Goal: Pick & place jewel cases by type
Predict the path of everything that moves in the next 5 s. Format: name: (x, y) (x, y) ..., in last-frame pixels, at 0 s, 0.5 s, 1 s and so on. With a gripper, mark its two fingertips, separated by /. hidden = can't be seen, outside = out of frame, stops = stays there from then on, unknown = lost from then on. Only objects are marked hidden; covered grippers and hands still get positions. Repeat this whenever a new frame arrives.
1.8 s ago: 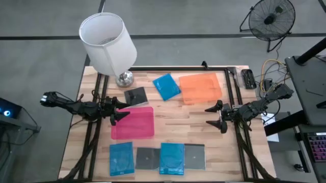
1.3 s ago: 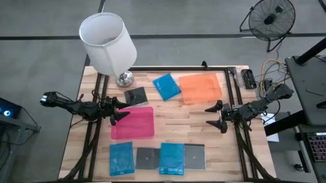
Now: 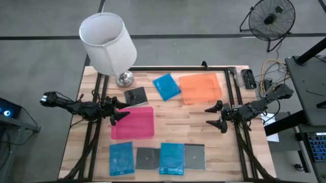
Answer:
robot's left gripper: (130, 107)/(131, 114) (130, 106)/(131, 113) (129, 102)/(130, 108) (131, 100)/(131, 107) (150, 109)/(152, 117) (164, 129)/(166, 136) (167, 146)/(170, 153) (172, 156)/(176, 162) (176, 158)/(182, 164) (168, 157)/(175, 161) (167, 155)/(174, 159)
robot's right gripper: (206, 121)/(205, 111) (206, 120)/(205, 111) (206, 118)/(205, 109) (210, 110)/(209, 101) (216, 109)/(213, 98) (206, 121)/(203, 110) (194, 132)/(193, 120) (191, 139)/(190, 127) (192, 139)/(191, 127) (191, 136)/(191, 124) (190, 135)/(191, 123)

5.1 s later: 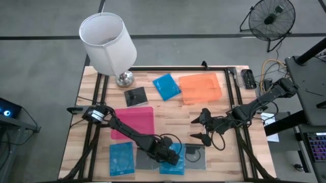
blue Blu-ray case: (173, 159) (175, 148) (178, 138) (179, 131) (179, 126) stops
robot's left gripper: (167, 154)/(174, 158) (170, 144)/(178, 147) (173, 132)/(180, 134) (174, 121)/(181, 123) (175, 122)/(182, 124) (172, 121)/(178, 124) (171, 122)/(177, 125) (169, 124)/(175, 127) (169, 125)/(176, 128) (169, 122)/(176, 125) (178, 115)/(184, 118)
robot's right gripper: (190, 135)/(191, 123) (190, 136)/(191, 124) (193, 131)/(197, 121) (196, 120)/(204, 117) (198, 118)/(207, 118) (194, 122)/(203, 122) (192, 129)/(199, 128) (195, 129)/(196, 129) (196, 128)/(196, 128) (196, 129)/(196, 129) (196, 131)/(196, 131)

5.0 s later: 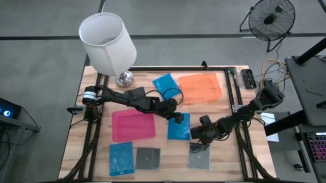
pink plastic tray: (133, 125) (133, 125) (131, 126) (129, 126) (126, 126) stops
robot's left gripper: (178, 115)/(184, 118) (177, 113)/(182, 115) (171, 121)/(177, 123) (170, 122)/(175, 123) (165, 119)/(172, 121) (165, 120)/(171, 121) (166, 124)/(173, 125) (170, 127)/(176, 127) (172, 127)/(178, 127) (173, 126)/(179, 127) (179, 125)/(184, 126)

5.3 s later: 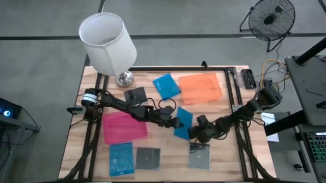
blue Blu-ray case: (183, 124) (181, 125) (182, 125) (182, 120) (182, 115) (182, 110) (184, 104) (186, 98) (189, 96) (193, 97) (193, 97)
robot's left gripper: (179, 125)/(184, 126) (176, 126)/(182, 127) (177, 126)/(179, 126) (178, 124)/(179, 124) (178, 119)/(178, 119) (179, 110)/(179, 110) (181, 101)/(181, 101) (182, 98)/(182, 98) (183, 97)/(183, 97) (187, 97)/(187, 97) (187, 97)/(187, 97)
robot's right gripper: (192, 130)/(192, 130) (192, 130)/(192, 130) (192, 130)/(192, 130) (192, 130)/(192, 130) (194, 131)/(194, 131) (196, 133)/(196, 133) (195, 130)/(195, 130) (194, 120)/(195, 120) (196, 111)/(199, 109) (196, 107)/(197, 104) (197, 105)/(197, 104)

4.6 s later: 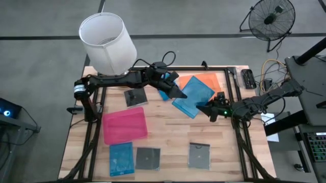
blue Blu-ray case: (193, 97) (194, 98) (196, 96) (204, 86) (205, 82) (203, 86) (198, 85) (196, 88) (195, 89) (197, 90) (198, 91)
robot's left gripper: (187, 97)/(187, 97) (187, 97)/(187, 97) (189, 89)/(189, 89) (180, 77)/(181, 78) (178, 77)/(178, 78) (177, 81)/(177, 82) (176, 83)/(175, 85) (176, 83)/(175, 85) (176, 83)/(175, 84) (175, 85)/(175, 86) (170, 78)/(173, 79)
robot's right gripper: (196, 106)/(197, 103) (197, 105)/(197, 104) (197, 104)/(197, 104) (204, 93)/(204, 93) (204, 86)/(205, 87) (201, 89)/(201, 90) (195, 90)/(195, 90) (195, 89)/(196, 90) (192, 85)/(194, 89) (189, 87)/(191, 91) (188, 87)/(190, 88)

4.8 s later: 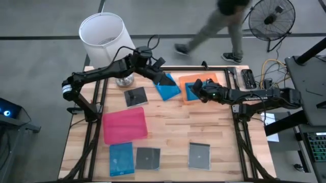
blue Blu-ray case: (167, 86) (167, 86) (167, 86) (167, 86) (167, 86) (167, 86) (167, 89) (167, 95) (169, 104) (169, 114) (168, 121)
robot's left gripper: (174, 83)/(175, 84) (162, 71)/(167, 71) (159, 84)/(163, 81) (156, 89)/(160, 86) (162, 95)/(167, 92) (163, 93)/(167, 91) (167, 98)/(171, 96) (165, 105)/(170, 104) (166, 114)/(171, 113) (167, 125)/(173, 126) (165, 135)/(170, 138)
robot's right gripper: (188, 86)/(190, 90) (190, 89)/(192, 89) (191, 97)/(192, 95) (191, 98)/(192, 96) (191, 99)/(192, 97) (191, 99)/(192, 97) (191, 100)/(192, 97) (191, 100)/(192, 97) (191, 99)/(192, 97) (193, 106)/(194, 106) (189, 116)/(192, 116)

